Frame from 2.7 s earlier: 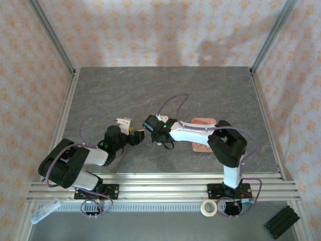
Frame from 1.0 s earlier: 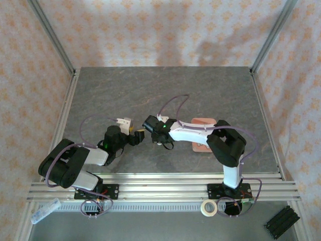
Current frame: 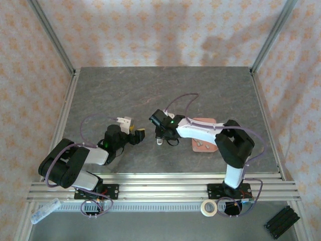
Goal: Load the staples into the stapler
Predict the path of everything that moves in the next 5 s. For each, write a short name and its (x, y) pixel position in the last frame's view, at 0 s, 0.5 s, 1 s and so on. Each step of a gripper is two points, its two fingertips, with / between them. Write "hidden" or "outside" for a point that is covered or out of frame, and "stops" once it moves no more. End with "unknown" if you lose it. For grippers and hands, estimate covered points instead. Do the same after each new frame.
robot's left gripper: (134, 126)/(144, 129) (134, 126)/(144, 129) (135, 125)/(145, 129) (144, 115)/(154, 119) (158, 117)/(167, 122) (163, 125)/(169, 130) (162, 132)/(167, 139) (149, 127)/(158, 133) (142, 125)/(152, 130) (145, 123)/(155, 128) (150, 113)/(160, 117)
robot's right gripper: (162, 134)/(164, 134) (161, 137)/(162, 137) (160, 137)/(162, 137) (163, 130)/(166, 130) (174, 130)/(178, 131) (175, 130)/(179, 131) (175, 131)/(178, 132) (167, 134)/(170, 135) (160, 138)/(161, 139) (158, 136)/(161, 137) (160, 131)/(162, 131)

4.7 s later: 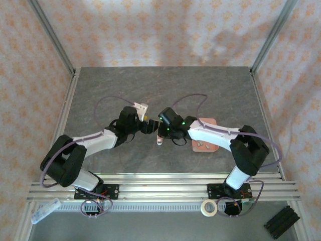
robot's left gripper: (147, 117)/(157, 122) (149, 113)/(159, 116) (147, 113)/(157, 116) (147, 112)/(158, 115) (145, 112)/(155, 114) (151, 109)/(161, 112) (163, 111)/(170, 114) (168, 121)/(174, 125) (156, 118)/(165, 123) (144, 115)/(154, 118) (110, 109)/(129, 108)
robot's right gripper: (161, 133)/(164, 133) (158, 133)/(159, 133) (156, 137)/(158, 137) (155, 133)/(157, 133) (155, 138)/(155, 138) (155, 132)/(158, 132) (169, 128)/(173, 129) (177, 127)/(181, 128) (171, 126)/(173, 126) (163, 133)/(164, 133) (175, 109)/(192, 112)

